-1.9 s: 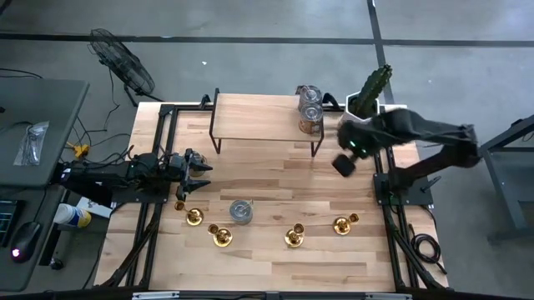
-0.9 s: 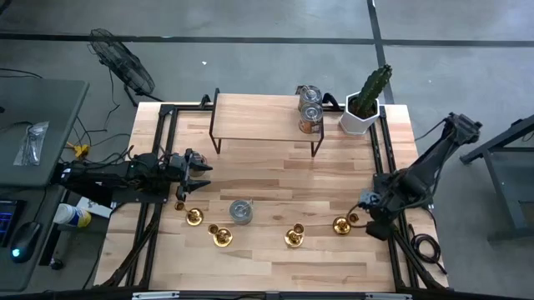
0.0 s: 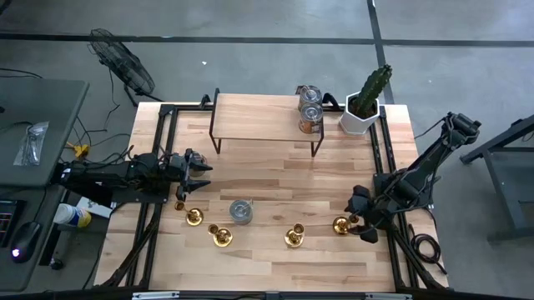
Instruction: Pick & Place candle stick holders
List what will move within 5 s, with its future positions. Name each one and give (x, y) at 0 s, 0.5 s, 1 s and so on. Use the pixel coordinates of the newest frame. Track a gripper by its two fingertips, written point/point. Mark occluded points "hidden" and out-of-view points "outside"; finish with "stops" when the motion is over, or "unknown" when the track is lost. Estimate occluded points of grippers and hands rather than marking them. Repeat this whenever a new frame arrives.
gold candlestick holder: (345, 224) (345, 224) (345, 223) (345, 224) (338, 222) (332, 212) (320, 194) (305, 173) (287, 161) (279, 156) (271, 152)
robot's right gripper: (348, 231)/(345, 213) (344, 226)/(342, 215) (343, 223)/(342, 219) (343, 223)/(342, 219) (336, 221)/(336, 218) (329, 211)/(328, 207) (316, 192)/(316, 188) (301, 169)/(302, 166) (283, 157)/(285, 155) (279, 153)/(280, 151) (270, 145)/(272, 143)

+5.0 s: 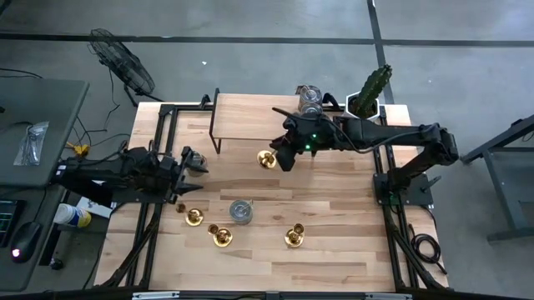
robot's left gripper: (208, 173)/(203, 187) (233, 170)/(229, 186) (247, 171)/(243, 187) (247, 174)/(242, 190) (247, 172)/(243, 188) (247, 176)/(241, 192) (258, 154)/(258, 170) (279, 152)/(281, 167) (280, 155)/(282, 161) stops

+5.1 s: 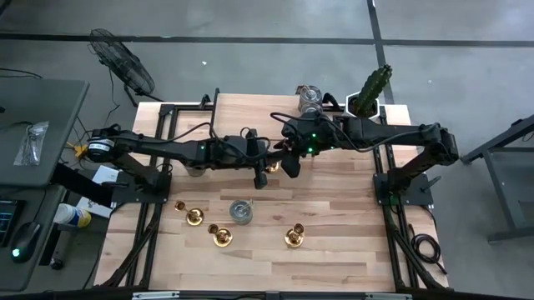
gold candlestick holder: (278, 156) (273, 145) (264, 124) (251, 97) (245, 89) (241, 86) (237, 82) (234, 84) (234, 86) (231, 92) (231, 92)
robot's left gripper: (281, 158)/(281, 159) (278, 152)/(278, 152) (259, 112)/(259, 113) (252, 97)/(252, 98) (253, 84)/(253, 84) (251, 80)/(251, 81) (241, 83)/(242, 83) (237, 85)/(237, 85) (234, 88)/(235, 88) (232, 92)/(235, 93) (229, 90)/(235, 92)
robot's right gripper: (272, 155)/(274, 148) (281, 158)/(285, 147) (300, 154)/(306, 142) (308, 152)/(314, 143) (311, 157)/(317, 149) stops

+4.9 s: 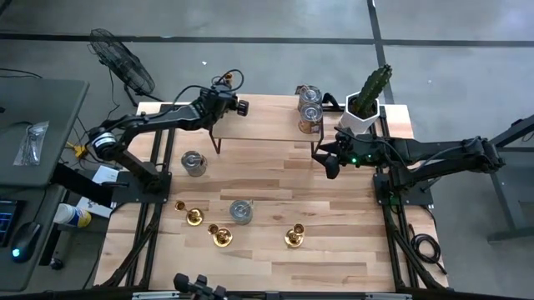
robot's left gripper: (231, 92)/(236, 93) (223, 90)/(233, 95) (212, 100)/(220, 106) (191, 135)/(198, 138) (183, 147)/(191, 150) (178, 155)/(186, 158) (179, 153)/(188, 156) (184, 158)/(193, 166) (187, 157)/(194, 166) (187, 159)/(197, 165) (183, 157)/(200, 164)

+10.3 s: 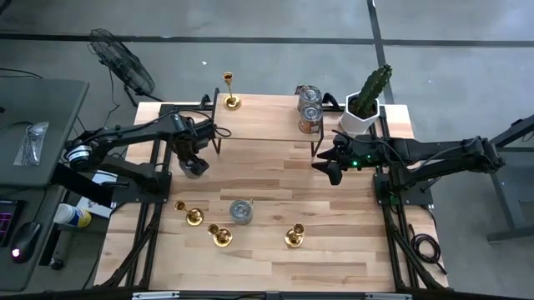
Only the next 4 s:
clear glass mug: (191, 166) (192, 166) (192, 166) (194, 167) (198, 167) (205, 166) (208, 166) (211, 166) (214, 166)
robot's left gripper: (185, 164)/(197, 178) (186, 166)/(194, 182) (186, 157)/(197, 174) (182, 159)/(190, 177) (190, 161)/(199, 178) (198, 161)/(207, 177) (201, 161)/(210, 177) (207, 158)/(217, 173) (207, 165)/(217, 180)

